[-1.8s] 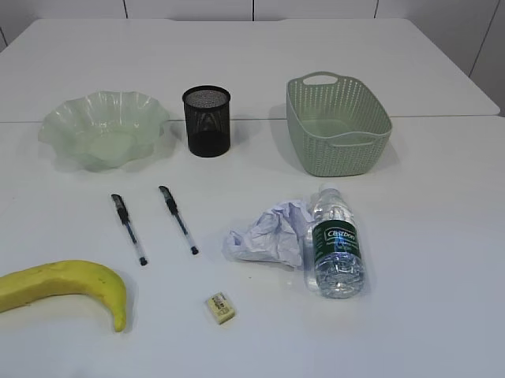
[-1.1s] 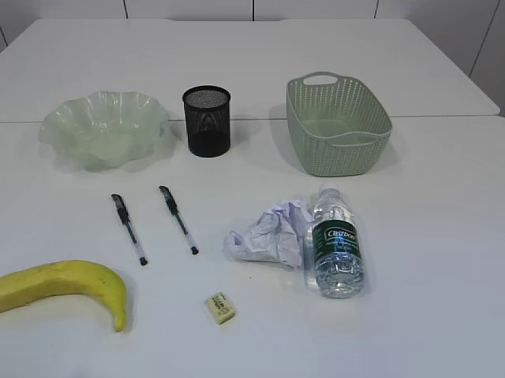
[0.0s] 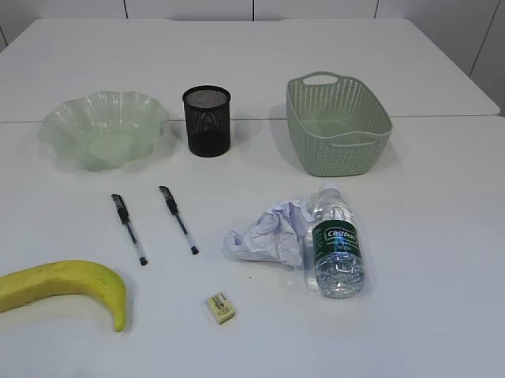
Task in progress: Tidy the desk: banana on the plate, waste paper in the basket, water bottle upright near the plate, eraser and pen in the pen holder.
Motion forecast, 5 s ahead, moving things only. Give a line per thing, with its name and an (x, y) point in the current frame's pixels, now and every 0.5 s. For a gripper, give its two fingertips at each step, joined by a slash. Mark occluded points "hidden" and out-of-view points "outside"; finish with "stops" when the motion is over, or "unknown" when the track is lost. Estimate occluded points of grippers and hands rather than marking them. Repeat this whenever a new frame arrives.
robot's left gripper: outside outside outside outside outside outside (23, 204)/(34, 237) (35, 200)/(48, 242) (49, 229)/(49, 273) (57, 256)/(54, 299) (66, 250)/(65, 291)
robot's right gripper: outside outside outside (467, 219)/outside outside outside outside outside outside outside outside

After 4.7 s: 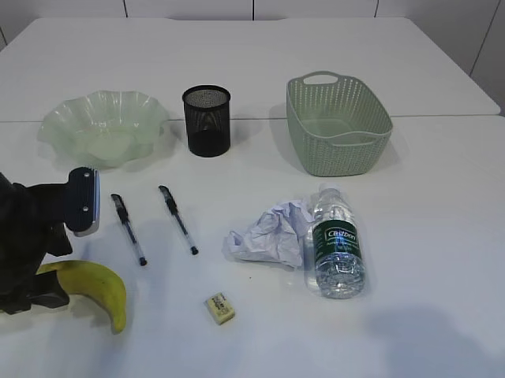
yellow banana: (63, 283) (65, 285) (66, 286) (75, 239) (86, 177) (95, 117) (83, 73) (96, 91) (91, 97) stops
pale green wavy plate: (104, 129) (104, 129) (104, 129) (104, 129) (104, 129) (104, 129) (104, 129) (104, 129) (100, 129) (95, 126) (94, 125)
robot's left gripper: (61, 257)/(59, 299) (68, 255)/(67, 295) (71, 266)/(71, 296) (79, 264)/(82, 281) (83, 187)/(91, 202) (87, 94)/(102, 102) (76, 53)/(90, 59) (87, 78)/(99, 82) (81, 88)/(93, 90) (81, 87)/(94, 89) (78, 83)/(94, 86)

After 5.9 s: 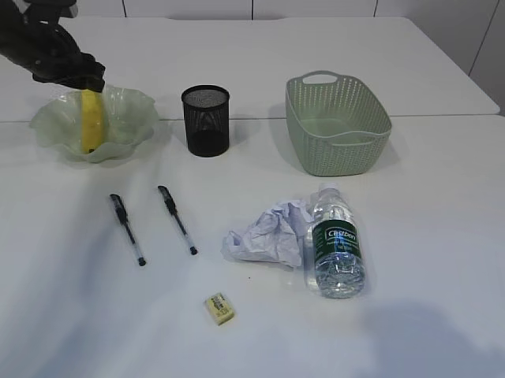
robot's left gripper: (75, 81)/(96, 84) (69, 123)/(90, 123) (85, 100)/(105, 95) (49, 73)/(70, 67) (7, 128)/(32, 123) outside outside outside outside outside outside
robot's right gripper: outside outside outside outside outside outside outside (403, 186)/(438, 170) (329, 168)/(359, 157) (277, 197)/(296, 173) (289, 200)/(300, 172)

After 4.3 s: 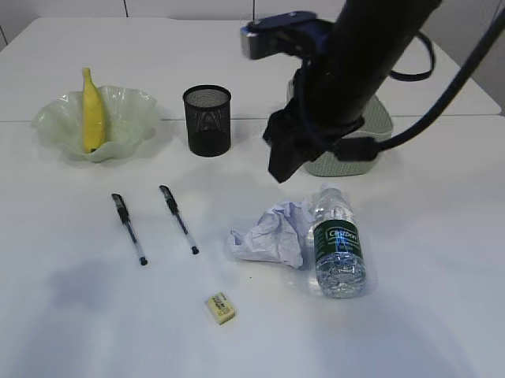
crumpled white paper: (271, 235) (271, 235) (271, 235) (271, 235) (271, 235) (270, 241) (268, 249) (255, 228) (266, 178) (317, 122) (340, 88)
robot's right gripper: (281, 174)/(307, 157) (288, 196)/(303, 169) (287, 219)/(298, 189) (280, 230)/(292, 197) (276, 238)/(287, 206) (273, 244)/(281, 223) (277, 240)/(278, 238) (263, 217)/(264, 216) (267, 161)/(268, 160) (317, 112)/(318, 111) (346, 71)/(347, 70)

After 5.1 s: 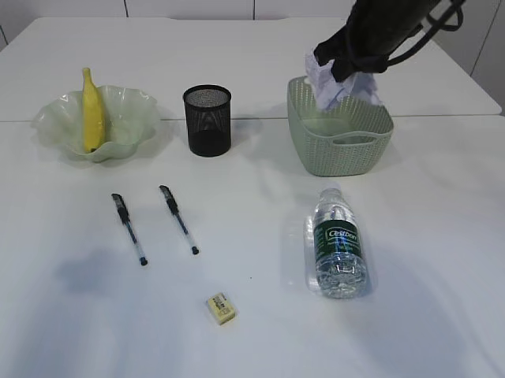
crumpled white paper: (342, 82) (336, 96) (335, 123) (335, 131) stops
robot's right gripper: (343, 76)/(344, 76) (336, 90)/(337, 90) (331, 97)/(342, 95) (329, 96)/(352, 92) (349, 44)/(375, 40) (392, 23)/(424, 19) (394, 160)/(427, 162) (339, 196)/(369, 199) (324, 197)/(352, 199) (321, 206)/(351, 208) (317, 214)/(352, 216)

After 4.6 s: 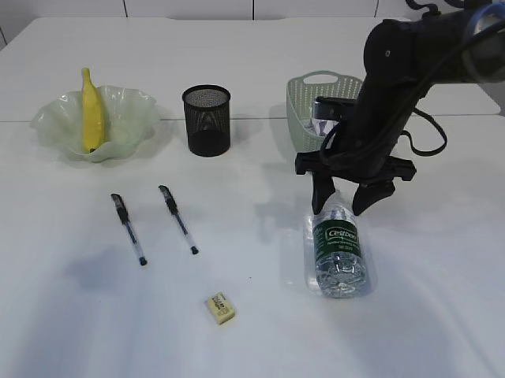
clear water bottle with green label: (337, 243) (334, 241) (330, 239) (329, 237) (330, 237) (329, 238) (325, 238) (328, 241) (328, 242) (329, 242) (332, 245)
robot's right gripper: (319, 209)/(353, 210) (317, 215)/(352, 217) (314, 213)/(348, 215) (309, 209)/(347, 212) (307, 214)/(346, 217) (305, 222)/(344, 224) (306, 209)/(337, 212) (309, 213)/(338, 215) (307, 215)/(339, 216) (309, 216)/(337, 218) (311, 217)/(334, 218)

